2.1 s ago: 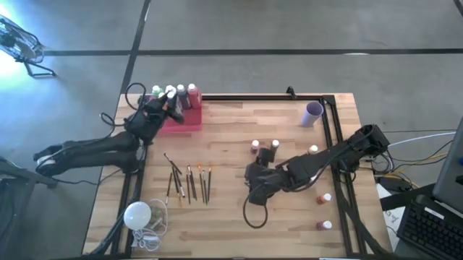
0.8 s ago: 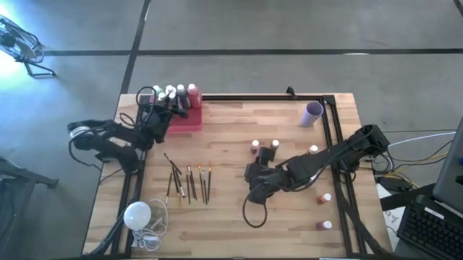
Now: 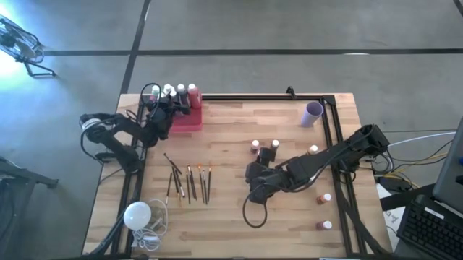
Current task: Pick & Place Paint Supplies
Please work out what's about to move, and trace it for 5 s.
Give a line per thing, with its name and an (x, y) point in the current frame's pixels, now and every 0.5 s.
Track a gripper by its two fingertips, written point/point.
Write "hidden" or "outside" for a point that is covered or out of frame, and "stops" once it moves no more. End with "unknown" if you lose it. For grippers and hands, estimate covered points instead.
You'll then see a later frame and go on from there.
robot's left gripper: (171, 92)/(177, 93) (171, 92)/(178, 93) (170, 88)/(179, 89) (184, 88)/(190, 94) (192, 100)/(195, 105) (196, 117)/(196, 117) (197, 122)/(197, 122) (197, 123)/(197, 123) (197, 123)/(198, 123) (200, 123)/(200, 123) (181, 103)/(181, 103)
robot's right gripper: (247, 181)/(251, 165) (247, 181)/(251, 164) (247, 182)/(251, 164) (247, 180)/(251, 166) (247, 180)/(250, 167) (241, 175)/(245, 164) (253, 148)/(253, 147) (277, 136)/(277, 136) (299, 128)/(299, 128) (289, 130)/(289, 130) (293, 100)/(293, 100)

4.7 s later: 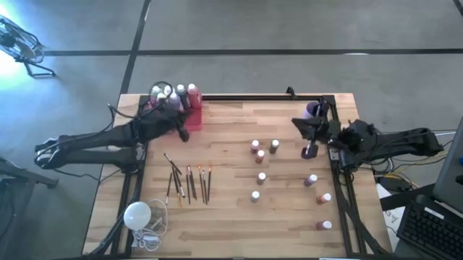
robot's left gripper: (192, 110)/(192, 110) (176, 103)/(176, 103) (175, 104)/(176, 105) (180, 107)/(180, 108) (182, 108)/(183, 109) (179, 105)/(180, 105) (180, 105)/(180, 106) (180, 106)/(181, 106) (181, 104)/(182, 104) (195, 124)/(195, 124) (205, 136)/(205, 136)
robot's right gripper: (292, 120)/(292, 120) (291, 96)/(291, 96) (279, 94)/(279, 94) (265, 101)/(265, 101) (261, 102)/(261, 102) (270, 96)/(270, 96) (254, 114)/(254, 114) (251, 124)/(251, 124) (251, 123)/(251, 123) (254, 114)/(254, 114) (254, 116)/(254, 116)

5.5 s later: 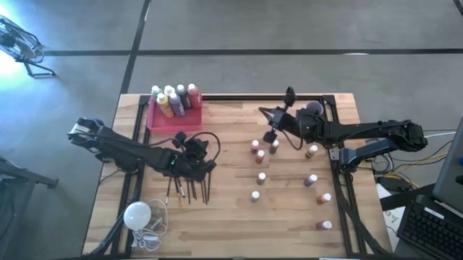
orange-tipped paintbrush: (209, 184) (209, 184) (209, 184) (209, 184) (209, 184) (209, 184) (209, 184) (211, 184) (211, 184) (206, 184) (199, 184)
thin black paintbrush: (205, 187) (205, 187) (205, 187) (205, 187) (205, 187) (205, 187) (205, 187) (205, 187) (205, 187) (200, 186) (193, 186)
robot's left gripper: (208, 141)/(208, 142) (204, 138)/(210, 141) (205, 143)/(211, 146) (204, 150)/(209, 152) (204, 156)/(210, 159) (207, 160)/(213, 164) (206, 161)/(212, 165) (205, 161)/(210, 164) (205, 161)/(211, 164) (207, 162)/(209, 164) (208, 163)/(209, 163)

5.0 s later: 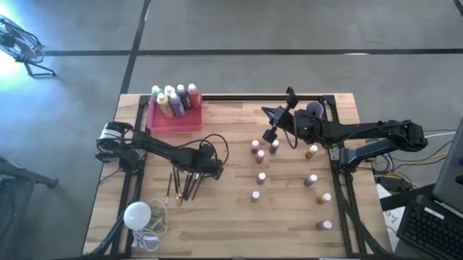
orange-tipped paintbrush: (199, 184) (209, 181) (222, 158) (233, 139) (235, 140) (238, 140) (239, 141) (240, 141) (242, 133) (258, 114) (290, 90)
robot's left gripper: (208, 163)/(209, 163) (225, 161)/(225, 161) (224, 136)/(224, 136) (241, 135)/(241, 135) (243, 133)/(243, 133) (245, 133)/(245, 133) (245, 134)/(245, 135) (245, 134)/(245, 135) (218, 100)/(225, 106) (213, 98)/(220, 104) (213, 99)/(220, 104)
robot's right gripper: (262, 108)/(262, 108) (262, 109)/(262, 109) (257, 114)/(257, 114) (251, 133)/(251, 133) (249, 142)/(248, 135) (241, 144)/(240, 134) (239, 140)/(239, 137) (239, 139)/(239, 139) (239, 139)/(239, 139) (253, 107)/(254, 107) (286, 78)/(286, 78)

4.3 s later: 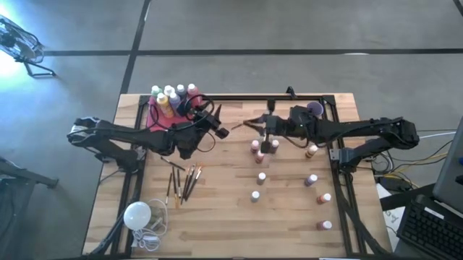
orange-tipped paintbrush: (245, 123) (277, 100) (307, 85) (319, 94) (319, 101) (316, 108) (313, 111) (310, 112) (304, 110) (299, 108) (296, 108)
purple cup: (312, 114) (312, 114) (312, 114) (312, 114) (312, 114) (312, 114) (311, 114) (309, 114) (304, 113) (299, 112) (297, 112)
robot's right gripper: (244, 123)/(244, 122) (271, 91)/(272, 91) (310, 70)/(310, 70) (316, 82)/(316, 82) (316, 90)/(316, 90) (313, 100)/(313, 100) (311, 102)/(311, 102) (307, 102)/(307, 102) (304, 100)/(304, 100) (296, 97)/(296, 97) (298, 99)/(298, 99)

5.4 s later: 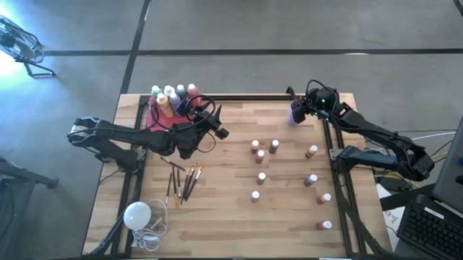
robot's left gripper: (213, 99)/(220, 104) (213, 99)/(220, 104) (213, 99)/(220, 104) (213, 99)/(220, 104) (213, 99)/(220, 104) (213, 98)/(221, 104) (208, 114)/(215, 120) (200, 138)/(208, 144) (213, 139)/(218, 146) (204, 140)/(208, 145) (175, 139)/(178, 145)
robot's right gripper: (298, 100)/(298, 100) (297, 102)/(300, 100) (297, 96)/(303, 92) (284, 96)/(288, 91) (269, 131)/(269, 126) (266, 133)/(266, 132) stops

